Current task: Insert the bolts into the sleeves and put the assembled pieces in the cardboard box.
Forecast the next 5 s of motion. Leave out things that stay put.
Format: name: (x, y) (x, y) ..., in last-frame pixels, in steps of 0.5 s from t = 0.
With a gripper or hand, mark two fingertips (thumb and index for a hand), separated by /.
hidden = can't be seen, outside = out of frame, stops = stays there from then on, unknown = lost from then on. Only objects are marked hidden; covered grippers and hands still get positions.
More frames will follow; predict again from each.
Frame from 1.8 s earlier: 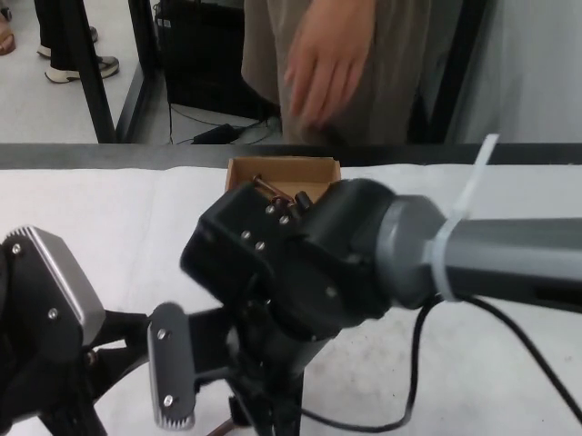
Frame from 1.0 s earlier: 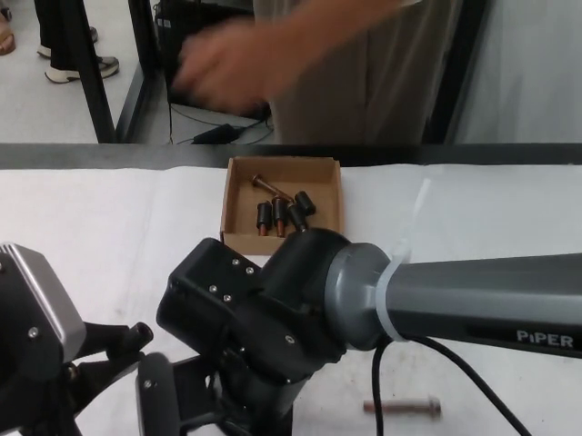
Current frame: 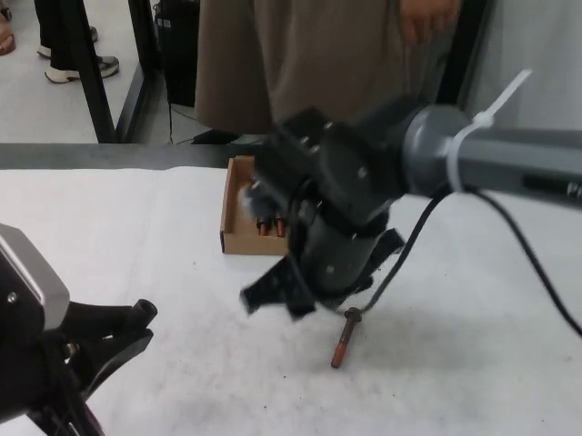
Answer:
copper-colored flanged bolt: (346, 337) (346, 337) (346, 337) (272, 375) (261, 385) (265, 387) (266, 388) (266, 388) hidden hidden hidden
black cylindrical sleeve: (139, 318) (142, 318) (142, 318) (142, 318) (143, 313) (144, 307) (145, 287) (148, 283) (149, 280) (149, 276) (153, 276)
human hand on the right: (406, 23)/(412, 44) (423, 23)/(426, 43) (421, 111)/(435, 137) (376, 108)/(384, 135) (405, 74)/(412, 96) (454, 33)/(459, 48) (459, 25)/(465, 40) (458, 30)/(464, 45) (455, 25)/(462, 40) (453, 17)/(459, 32) outside
robot's left gripper: (123, 317)/(139, 338) (126, 318)/(142, 339) (126, 318)/(142, 339) (126, 318)/(142, 338) (126, 318)/(142, 338) (126, 316)/(142, 336) (130, 283)/(148, 302) (134, 285)/(152, 304) (134, 280)/(152, 300) (134, 276)/(152, 296) (138, 279)/(156, 298)
robot's right gripper: (293, 313)/(329, 296) (307, 289)/(347, 289) (302, 309)/(341, 314) (326, 316)/(367, 320) (308, 343)/(347, 337) (328, 393)/(347, 360) (328, 389)/(321, 349) (283, 369)/(262, 333) (270, 385)/(243, 351) (277, 422)/(253, 393) (253, 429)/(250, 419)

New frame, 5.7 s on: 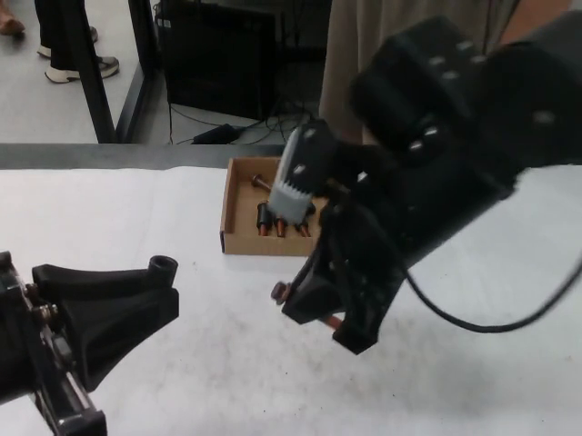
copper-colored flanged bolt: (307, 307) (314, 257) (312, 239) (308, 233) (293, 251) (295, 255) (299, 267) (300, 247) (300, 248) (270, 238) (248, 246)
black cylindrical sleeve: (160, 276) (194, 326) (232, 342) (272, 346) (283, 317) (291, 327) (295, 331) (294, 300) (296, 262) (271, 223) (252, 221)
human hand on the right: outside (492, 17)/(497, 40) (439, 45)/(443, 67) (366, 82)/(371, 104) (372, 41)/(378, 65) (378, 32)/(383, 56) (379, 74)/(381, 98) (376, 107)/(376, 132) (345, 94)/(347, 116) (348, 62)/(353, 85) (360, 58)/(364, 81)
robot's left gripper: (150, 282)/(166, 300) (172, 323)/(184, 344) (232, 366)/(241, 389) (262, 349)/(272, 375) (274, 316)/(286, 337) (285, 336)/(294, 359) (288, 336)/(296, 360) (287, 303)/(296, 322) (285, 268)/(295, 283) (280, 261)/(291, 275) (231, 238)/(246, 243)
robot's right gripper: (292, 318)/(293, 308) (299, 249)/(306, 240) (312, 185)/(318, 181) (303, 202)/(308, 200) (283, 221)/(289, 218) (285, 224)/(291, 221) (290, 236)/(296, 232) (290, 234)/(296, 229) (294, 233)/(299, 228) (287, 243)/(304, 231) (299, 383)/(299, 381)

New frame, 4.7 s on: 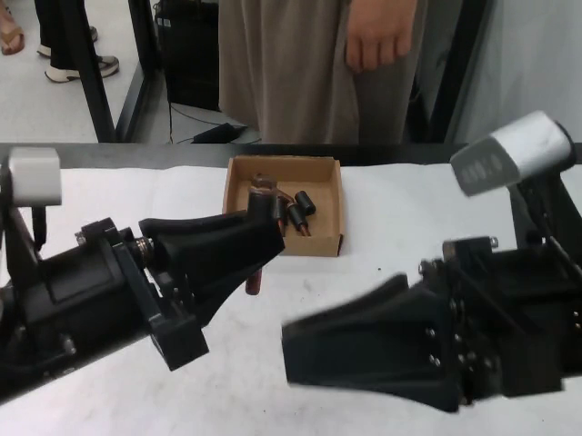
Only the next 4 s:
copper-colored flanged bolt: (258, 234) (245, 239) (260, 224) (269, 198) (258, 200) (254, 211) (251, 214) (247, 215) (243, 216)
black cylindrical sleeve: (261, 208) (249, 216) hidden hidden hidden hidden hidden hidden (241, 215)
human hand on the right: (349, 50)/(355, 73) (368, 70)/(370, 93) (371, 72)/(374, 96) (374, 53)/(378, 76) (382, 52)/(385, 76) (386, 80)/(389, 106) (381, 75)/(385, 100) (374, 59)/(378, 84) (368, 44)/(371, 68)
robot's left gripper: (260, 227)/(273, 236) (221, 231)/(237, 232) (267, 229)/(283, 225) (276, 190)/(292, 190) (257, 197)/(272, 196) (254, 219)/(269, 219) (249, 213)/(273, 212) (249, 210)/(257, 209) (256, 180)/(257, 180)
robot's right gripper: (287, 349)/(287, 336) (312, 404)/(312, 403) outside outside outside outside outside outside (391, 363)/(391, 363)

